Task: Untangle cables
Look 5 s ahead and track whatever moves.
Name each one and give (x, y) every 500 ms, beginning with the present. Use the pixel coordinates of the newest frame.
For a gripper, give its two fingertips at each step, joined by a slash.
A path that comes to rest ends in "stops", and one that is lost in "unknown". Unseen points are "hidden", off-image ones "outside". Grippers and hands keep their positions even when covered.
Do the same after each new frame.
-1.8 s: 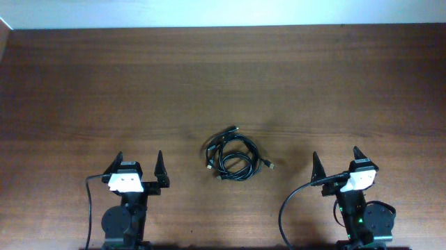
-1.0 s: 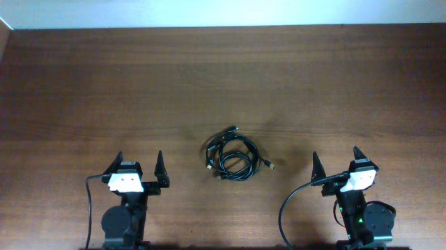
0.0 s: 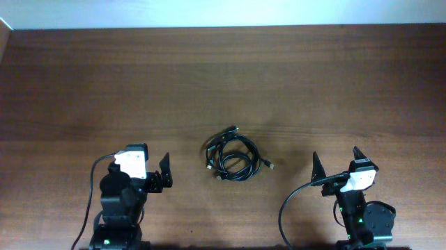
tangled black cables: (234, 156) (234, 156) (234, 156) (234, 156) (234, 156) (234, 156) (234, 156) (236, 156) (248, 138) (245, 151) (242, 164)
robot's left gripper: (132, 154)/(167, 154) (147, 153)/(179, 153) (170, 154)/(200, 161) (170, 154)/(200, 161) (220, 150)/(245, 168) (213, 156)/(243, 164) (210, 150)/(242, 153) (220, 158)/(233, 158) (233, 141)/(233, 141) (248, 164)/(249, 165) (235, 155)/(235, 156)
robot's right gripper: (315, 153)/(352, 148) (315, 153)/(352, 148) (315, 153)/(352, 148) (315, 153)/(352, 148) (315, 153)/(352, 148) (315, 153)/(352, 148) (315, 153)/(352, 148) (315, 153)/(352, 148) (315, 153)/(352, 148) (307, 155)/(333, 149) (299, 171)/(324, 153)

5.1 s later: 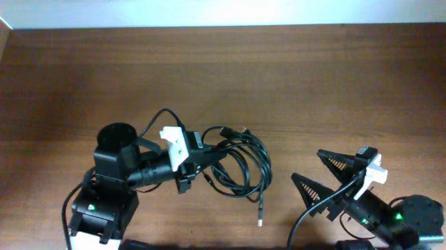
tangled black cables: (241, 165) (250, 178) (263, 181) (269, 180) (260, 156) (269, 157) (270, 160) (270, 152) (270, 143) (275, 153) (266, 143)
robot's left gripper: (226, 151)/(227, 152) (245, 173)/(245, 174) (254, 176)/(254, 177) (257, 179)/(257, 180) (247, 144)/(248, 145) (254, 143)/(255, 143) (255, 144)/(255, 145) (258, 146)/(259, 146) (244, 131)/(244, 131) (264, 144)/(264, 144) (247, 130)/(247, 130)
robot's right gripper: (294, 174)/(317, 152) (289, 191)/(305, 155) (289, 189)/(306, 154) (296, 168)/(322, 152) (294, 162)/(320, 147) (291, 169)/(309, 152) (290, 171)/(309, 151) (299, 161)/(300, 161) (304, 157)/(305, 156) (307, 155)/(307, 155) (303, 158)/(321, 151)

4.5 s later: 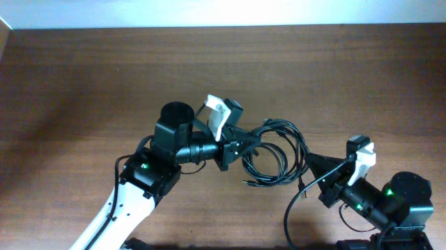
tangled black cables: (275, 154) (266, 142) (282, 151) (279, 151) (276, 151) (282, 156) (282, 154) (281, 152) (287, 149) (293, 142) (299, 135)
robot's left gripper: (261, 141)/(262, 142) (249, 132)/(249, 132) (266, 141)/(266, 141) (263, 139)/(263, 139) (252, 132)/(253, 132) (269, 146)/(269, 146) (265, 144)/(265, 144) (240, 132)/(240, 133) (277, 168)/(277, 168) (272, 185)/(272, 185) (278, 134)/(278, 135)
robot's right gripper: (307, 155)/(307, 155) (303, 158)/(321, 151) (310, 155)/(313, 154) (306, 156)/(307, 155) (295, 162)/(317, 149) (324, 158)/(352, 166) (344, 162)/(374, 182) (346, 159)/(373, 180) (302, 162)/(332, 151) (351, 163)/(377, 188) (299, 158)/(328, 149)

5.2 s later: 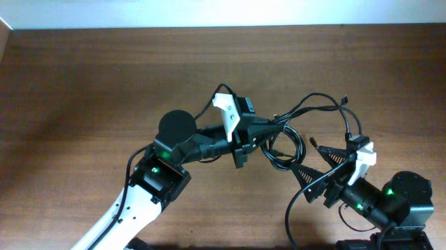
tangled black cables: (301, 132) (300, 142) (298, 148) (290, 148) (282, 151) (284, 153) (276, 147) (262, 127) (236, 128) (226, 135) (224, 134)
robot's left gripper: (282, 126)/(282, 127) (293, 139)/(293, 139) (240, 133)/(269, 152) (277, 171)/(273, 216) (278, 180)/(277, 195) (285, 187)/(285, 189) (277, 164)/(277, 164) (278, 139)/(278, 139) (262, 165)/(262, 165) (253, 179)/(263, 189) (235, 155)/(255, 182)
robot's right gripper: (293, 164)/(318, 148) (299, 158)/(301, 156) (307, 155)/(307, 155) (299, 149)/(299, 149) (290, 156)/(290, 156) (293, 152)/(293, 152) (286, 156)/(305, 143) (293, 144)/(304, 145) (289, 144)/(300, 146) stops

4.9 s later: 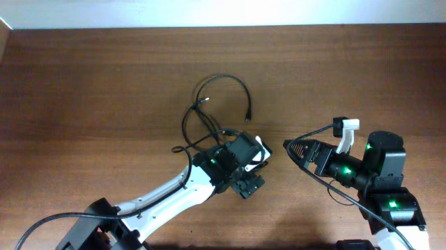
tangled black cables: (224, 134) (224, 134) (224, 134) (226, 130) (233, 121) (254, 130) (256, 132) (244, 127) (252, 137) (268, 155) (283, 167)
robot's left gripper: (234, 156)/(256, 182) (242, 162)/(255, 180) (245, 169)/(250, 176) (245, 170)/(250, 177) (258, 144)/(258, 144) (276, 153)/(276, 153) (290, 159)/(290, 159) (258, 140)/(258, 140) (269, 126)/(269, 126) (296, 128)/(296, 128) (288, 131)/(311, 129)
robot's right gripper: (286, 143)/(303, 147) (286, 143)/(303, 147) (286, 143)/(303, 147) (286, 143)/(303, 147) (282, 145)/(296, 142) (280, 151)/(293, 144) (280, 147)/(295, 144) (280, 147)/(295, 144) (280, 178)/(286, 151) (281, 187)/(283, 158) (283, 166)/(283, 166)

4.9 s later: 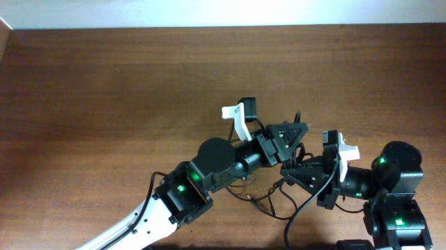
tangled black cables: (280, 168) (294, 163) (284, 160) (275, 155) (268, 147) (265, 136) (270, 160) stops
robot's left gripper: (295, 130)/(305, 127) (259, 162)/(288, 183) (268, 168)/(286, 186) (277, 171)/(278, 172) (211, 141)/(213, 141) (191, 114)/(193, 115) (201, 138)/(219, 157) (193, 138)/(227, 138) (193, 138)/(227, 138) (189, 133)/(220, 157) (189, 133)/(220, 157)
robot's right gripper: (282, 170)/(282, 170) (293, 148)/(294, 148) (286, 152)/(286, 152) (286, 153)/(286, 153) (310, 150)/(310, 150) (314, 148)/(314, 148) (317, 145)/(336, 155) (313, 144)/(340, 157) (310, 146)/(337, 160) (299, 151)/(328, 155) (293, 130)/(317, 127)

